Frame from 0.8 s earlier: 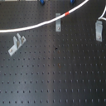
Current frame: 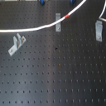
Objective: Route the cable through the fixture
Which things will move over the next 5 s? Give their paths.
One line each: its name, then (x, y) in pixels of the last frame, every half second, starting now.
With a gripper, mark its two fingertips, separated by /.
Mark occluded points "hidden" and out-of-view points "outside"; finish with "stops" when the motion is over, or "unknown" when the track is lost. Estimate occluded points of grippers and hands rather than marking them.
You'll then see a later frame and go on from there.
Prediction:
white cable with red band: (55, 23) (45, 25) (38, 26) (37, 23) (42, 22) (46, 21) (51, 20) (59, 24) (57, 20) (58, 23) (62, 27)

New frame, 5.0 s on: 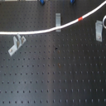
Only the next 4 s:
white cable with red band: (62, 27) (62, 30) (61, 32) (61, 31) (61, 31) (59, 31) (58, 32) (56, 32) (57, 31)
robot gripper: outside outside outside outside outside outside (104, 17)/(104, 14) (100, 18)/(101, 14) (92, 17)/(93, 13)

